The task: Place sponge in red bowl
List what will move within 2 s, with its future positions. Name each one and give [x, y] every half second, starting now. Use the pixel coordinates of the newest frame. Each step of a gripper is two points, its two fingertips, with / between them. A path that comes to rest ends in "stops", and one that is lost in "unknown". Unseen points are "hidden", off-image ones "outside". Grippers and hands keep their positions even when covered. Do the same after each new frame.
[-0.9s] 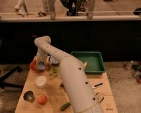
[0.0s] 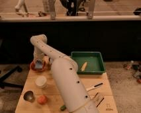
robot's right gripper: [39, 64]/[38, 64] [43, 64]/[35, 64] [45, 64]/[32, 63] stops

